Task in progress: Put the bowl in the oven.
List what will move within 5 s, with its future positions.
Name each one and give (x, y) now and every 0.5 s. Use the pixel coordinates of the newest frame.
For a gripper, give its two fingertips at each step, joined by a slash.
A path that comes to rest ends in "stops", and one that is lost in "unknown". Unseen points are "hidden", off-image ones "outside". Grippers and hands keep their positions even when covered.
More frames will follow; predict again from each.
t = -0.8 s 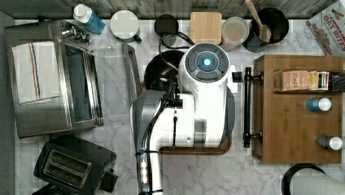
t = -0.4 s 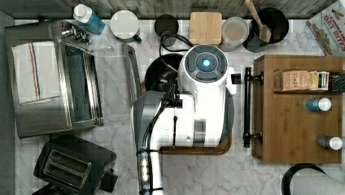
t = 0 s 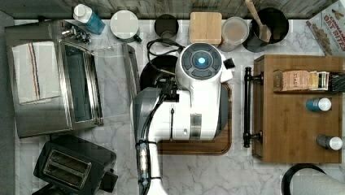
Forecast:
black bowl: (164, 79) (149, 80) (141, 81) hidden hidden hidden hidden hidden hidden (65, 97) (65, 97)
gripper: (191, 91)/(186, 89) (178, 84)/(172, 83) (161, 86)/(155, 86) (142, 85)/(137, 86) (119, 82)/(114, 83) (96, 81)/(90, 82) (86, 88)/(81, 89) (82, 89)/(77, 90) (86, 93)/(78, 93) (99, 94)/(78, 92) (112, 94)/(90, 90)

